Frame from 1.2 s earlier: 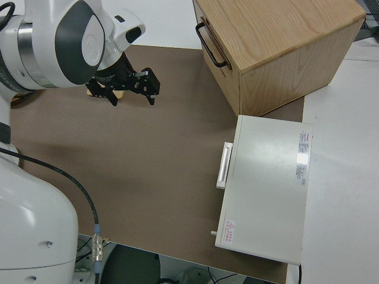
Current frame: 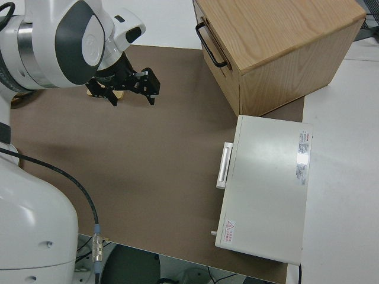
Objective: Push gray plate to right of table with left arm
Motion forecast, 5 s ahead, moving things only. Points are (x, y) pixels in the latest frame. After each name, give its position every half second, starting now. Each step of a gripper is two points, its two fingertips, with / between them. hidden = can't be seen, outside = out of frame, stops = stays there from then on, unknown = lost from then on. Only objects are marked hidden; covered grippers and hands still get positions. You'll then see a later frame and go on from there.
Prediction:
gray plate: (1, 161) (1, 161) (1, 161) (1, 161) (1, 161) (1, 161) (1, 161) (2, 159) (4, 157) (7, 155) (13, 154)

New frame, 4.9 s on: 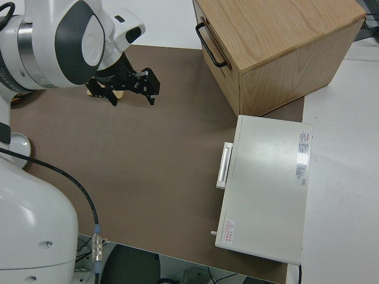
gray plate: (11, 154) (29, 154) (47, 154) (67, 157) (83, 158) (99, 159) (107, 160) stops
left gripper: outside outside (33, 148)/(31, 153) (51, 153)/(49, 157) (66, 156)/(64, 160) (81, 158)/(79, 162) (86, 156)/(84, 161) (82, 151)/(80, 156) (79, 147)/(77, 151) outside outside

